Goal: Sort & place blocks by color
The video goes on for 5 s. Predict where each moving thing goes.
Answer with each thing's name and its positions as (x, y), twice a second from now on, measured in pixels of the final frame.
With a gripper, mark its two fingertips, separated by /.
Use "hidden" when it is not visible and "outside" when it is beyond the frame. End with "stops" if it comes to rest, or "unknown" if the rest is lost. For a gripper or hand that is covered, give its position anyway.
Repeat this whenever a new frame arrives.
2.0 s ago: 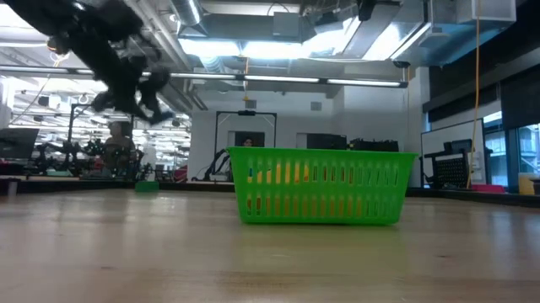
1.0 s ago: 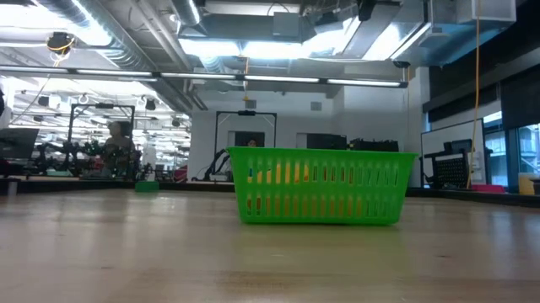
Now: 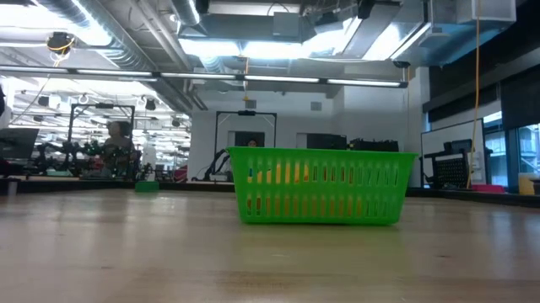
robot's left gripper: outside (290, 84)/(293, 78) (301, 161)/(304, 161) (299, 181)/(302, 182) (298, 180)/(303, 181) (294, 83)/(300, 74) outside outside outside stops

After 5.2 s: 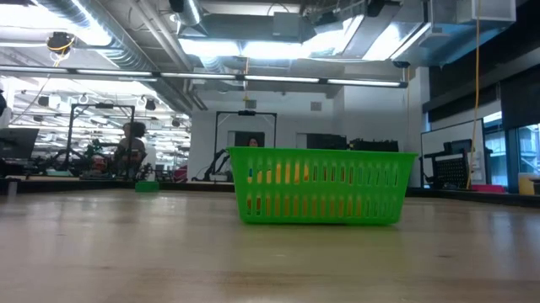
robot's left gripper: outside outside outside (184, 26)/(168, 3) (40, 126)/outside outside outside outside outside (1, 222)/outside outside

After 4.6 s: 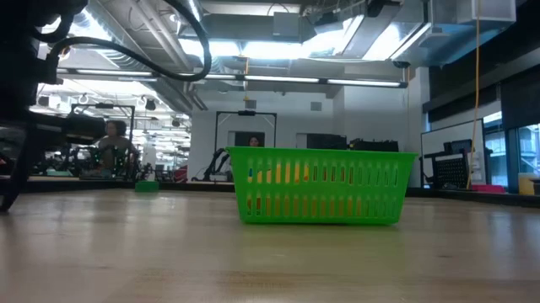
blue block: hidden hidden (8, 190) (177, 55) hidden hidden hidden hidden hidden (291, 116) (316, 114)
robot's left gripper: (2, 222)/outside outside (13, 198)/outside (176, 68)/(169, 63) outside outside outside outside (276, 63)/(280, 57) (281, 126)/(285, 124) (305, 134)/(308, 132)

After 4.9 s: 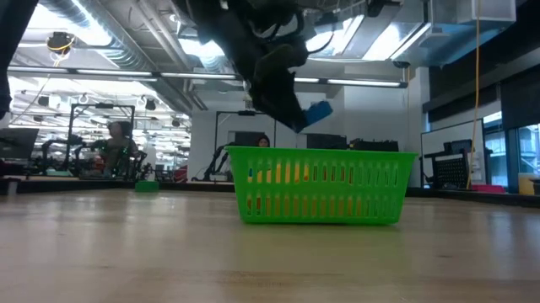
robot's left gripper: (302, 127)/(306, 124) (301, 165)/(305, 165) (300, 174)/(303, 175) (300, 173)/(305, 175) (295, 103)/(300, 97) outside outside outside outside outside outside

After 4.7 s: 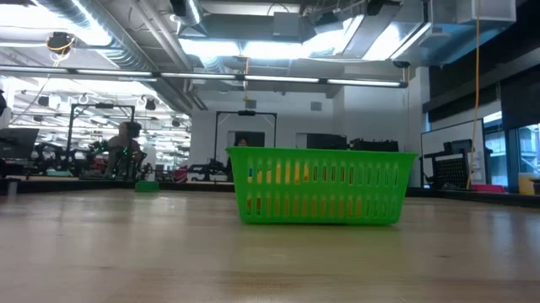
robot's right gripper: outside outside outside outside outside/(355, 5) outside outside outside outside outside outside

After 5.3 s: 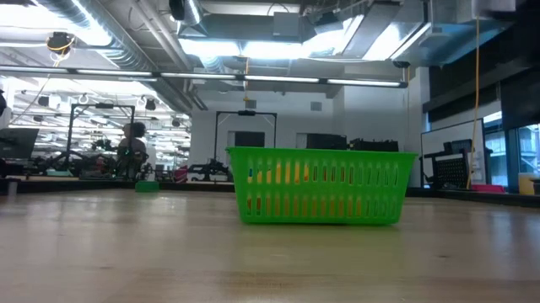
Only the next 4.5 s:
green block: hidden (299, 8) (298, 6) (294, 11) (284, 76) hidden hidden hidden hidden hidden
robot's right gripper: outside outside/(304, 9) outside outside (267, 59)/(272, 66) (278, 159)/(288, 161) (287, 182)/(299, 183) (285, 183)/(299, 185) (282, 182)/(302, 185) (275, 133)/(291, 139)

